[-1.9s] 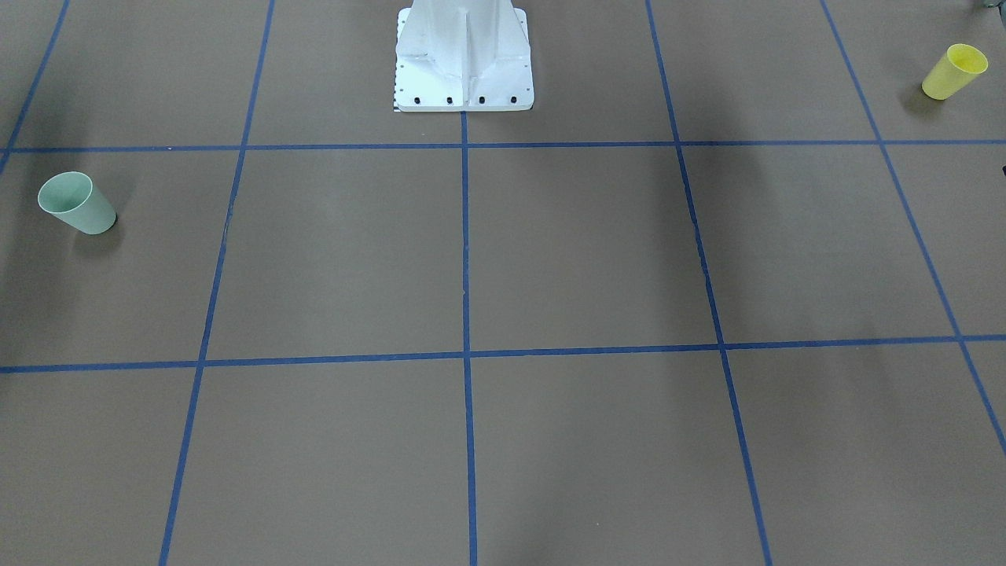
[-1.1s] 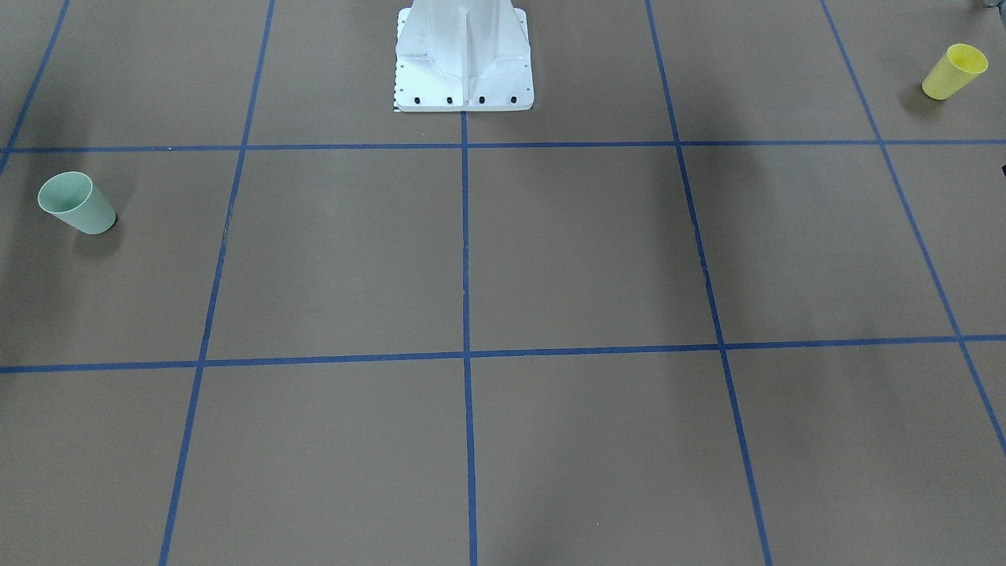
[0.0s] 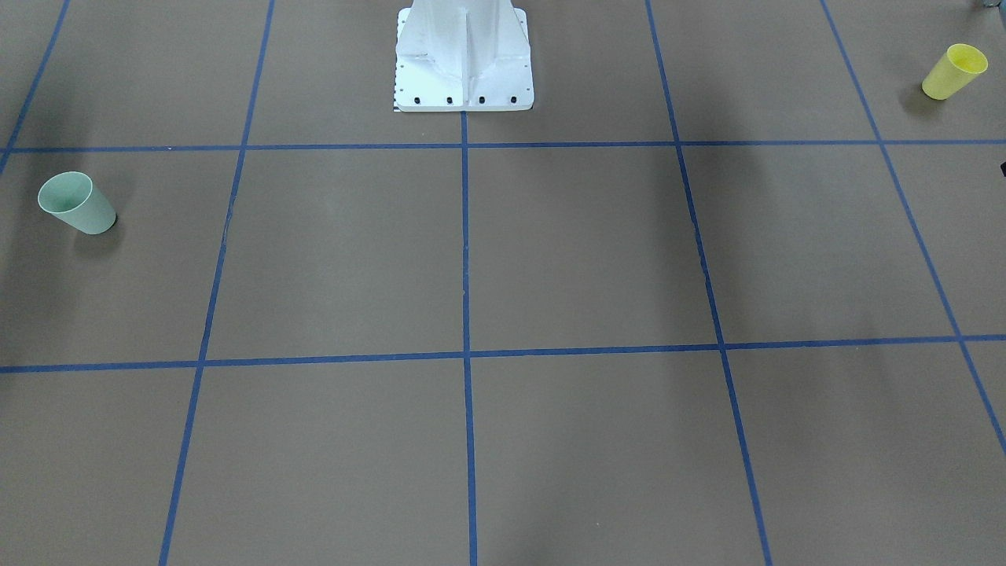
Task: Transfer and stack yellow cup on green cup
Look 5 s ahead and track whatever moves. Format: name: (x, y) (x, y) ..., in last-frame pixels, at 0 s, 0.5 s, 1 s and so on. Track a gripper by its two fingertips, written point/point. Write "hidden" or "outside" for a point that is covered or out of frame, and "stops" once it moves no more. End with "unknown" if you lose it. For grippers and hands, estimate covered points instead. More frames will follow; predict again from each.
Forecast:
robot's left gripper: outside/(1004, 173) outside/(1003, 172) outside/(1001, 173) outside/(992, 164) outside/(984, 158) (1004, 176)/(957, 177) (980, 183)/(935, 191) (948, 191)/(911, 215) (944, 203)/(916, 238) (958, 193)/(942, 235) (982, 165)/(977, 211)

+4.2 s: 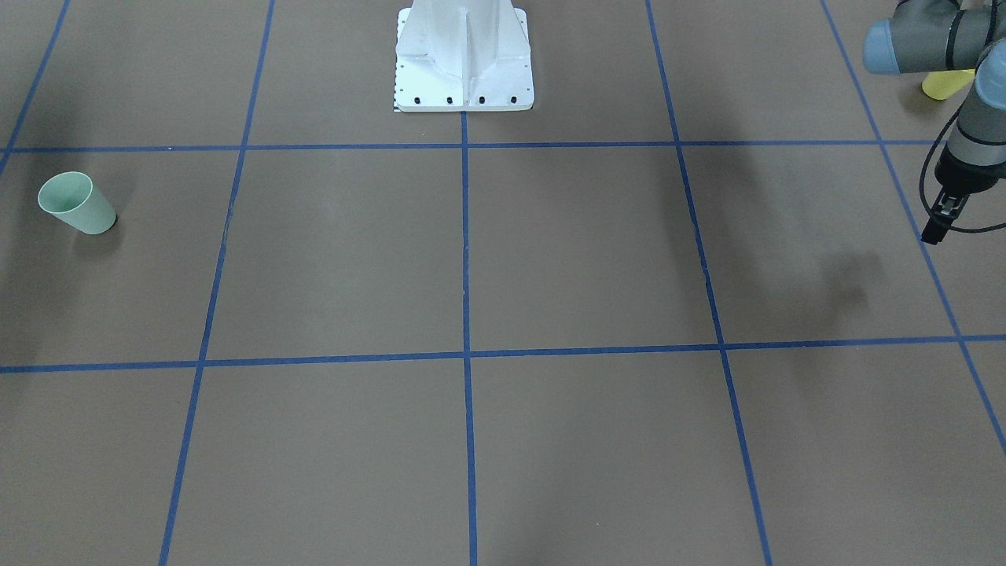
robot's left gripper: (952, 201)/(930, 240) (969, 181)/(958, 224) (982, 154)/(985, 199) (966, 125)/(985, 167) (965, 101)/(995, 136) (941, 88)/(973, 121) (933, 71)/(965, 102) (929, 63)/(961, 94) (935, 62)/(966, 93) (942, 61)/(973, 92) (940, 59)/(973, 89)

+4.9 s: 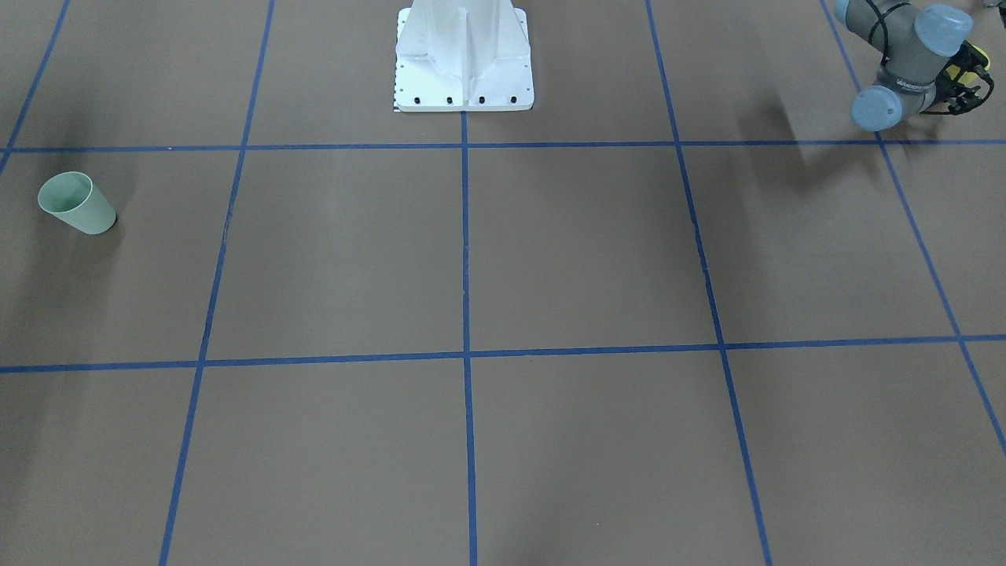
yellow cup: (954, 71) (954, 71) (954, 71) (954, 71) (956, 69) (970, 56) (991, 38) (993, 51) (991, 101) (959, 170) (901, 234)
robot's left gripper: (942, 59)/(974, 89) (933, 57)/(966, 86) (941, 53)/(973, 83) (940, 54)/(970, 82) (946, 55)/(968, 77) (960, 47)/(982, 70) (995, 33)/outside (992, 44)/(1004, 72) (984, 93)/(996, 124) (998, 153)/(1004, 186) (973, 225)/(968, 261)

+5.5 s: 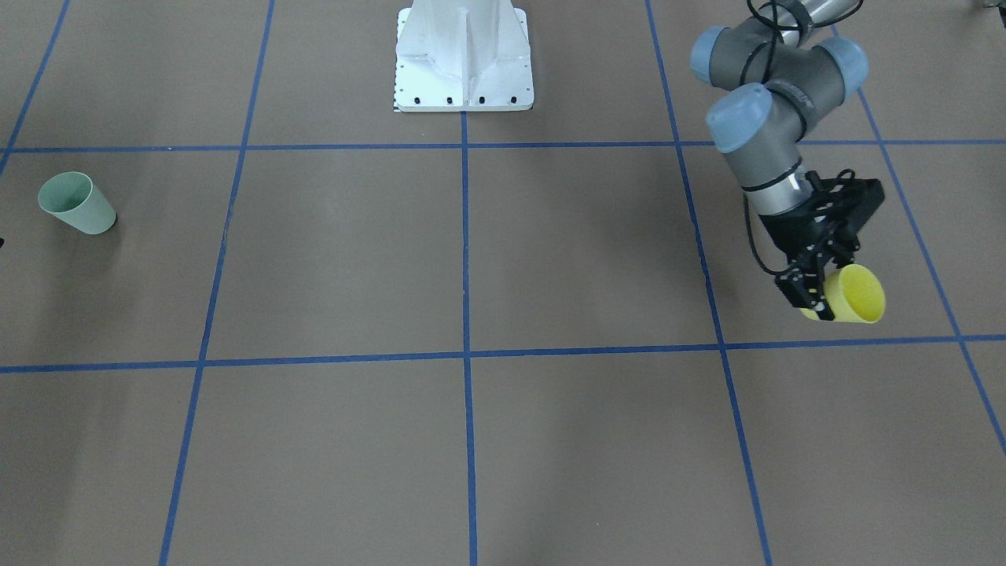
yellow cup: (846, 296) (714, 304) (582, 313) (472, 292) (403, 269) (376, 251) (368, 240) (364, 235) (362, 232) (359, 229) (356, 226)
robot's left gripper: (860, 287)/(837, 317) (701, 323)/(663, 338) (598, 331)/(554, 329) (482, 298)/(438, 282) (417, 294)/(377, 272) (390, 272)/(355, 244) (384, 264)/(351, 235) (380, 258)/(346, 228) (375, 255)/(342, 225) stops
robot's right gripper: outside (16, 270)/outside (52, 273)/outside (164, 281)/(103, 294) (254, 282)/(193, 295) (302, 257)/(243, 273) (323, 239)/(266, 257) (333, 234)/(277, 252) (348, 227)/(293, 245) (349, 228)/(303, 242) (343, 231)/(317, 239)

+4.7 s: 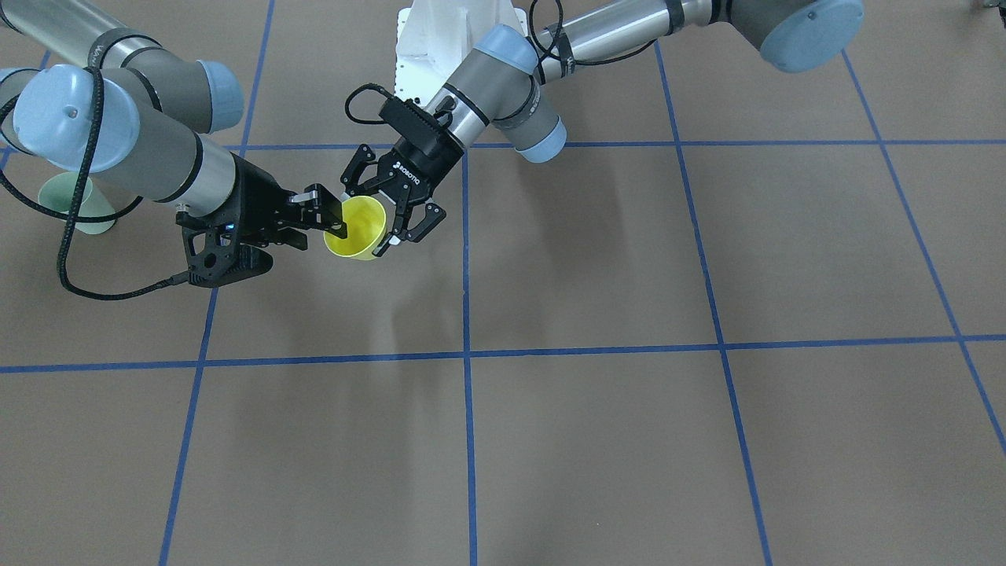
yellow cup: (358, 228) (356, 225) (356, 223) (356, 221) (305, 227) (187, 243) (69, 259) (47, 224) (28, 188) (24, 170) (34, 171)
robot's left gripper: (373, 253)/(340, 223) (373, 251)/(339, 221) (372, 249)/(339, 219) (374, 248)/(333, 211) (374, 236)/(328, 193) (414, 253)/(366, 214) (491, 329)/(435, 301) (597, 416)/(535, 399) (724, 437)/(660, 426) (850, 417)/(786, 400) (918, 379)/(858, 356)
robot's right gripper: (346, 230)/(311, 241) (343, 231)/(318, 239) (339, 230)/(327, 233) (334, 231)/(332, 231) (316, 237)/(314, 238) (161, 272)/(159, 272) (23, 253)/(21, 253) outside outside outside (12, 181)/(10, 181)

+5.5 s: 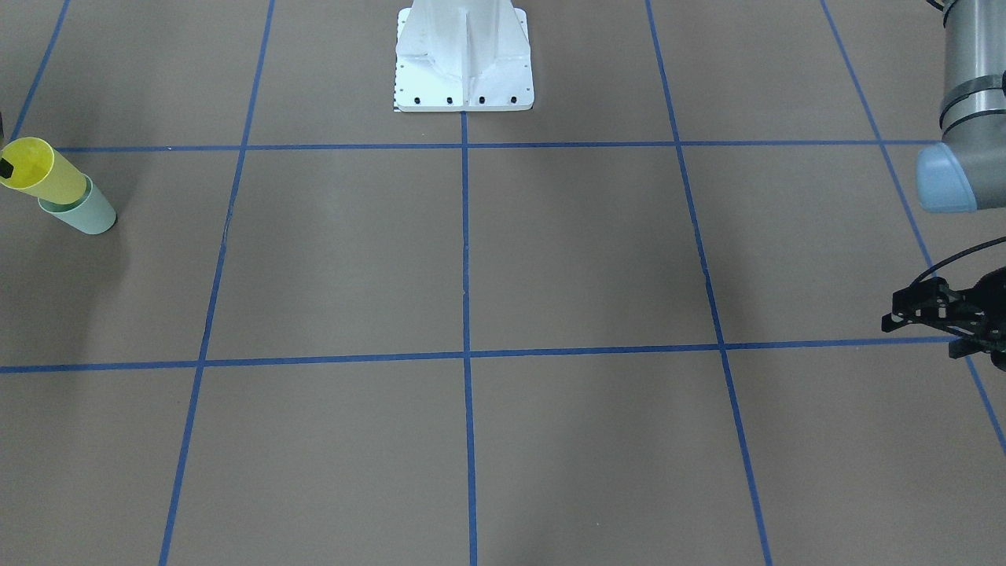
yellow cup: (44, 171) (55, 182) (66, 193) stops
robot's left gripper: (947, 352)/(885, 327) (947, 342)/(885, 317) (948, 329)/(887, 305) (970, 283)/(906, 261) outside/(953, 207) outside/(976, 179) outside/(984, 170) outside/(997, 180) stops
robot's right gripper: (10, 171)/(8, 172) (10, 173)/(8, 173) (14, 178)/(11, 179) (31, 177)/outside outside outside outside outside outside stops

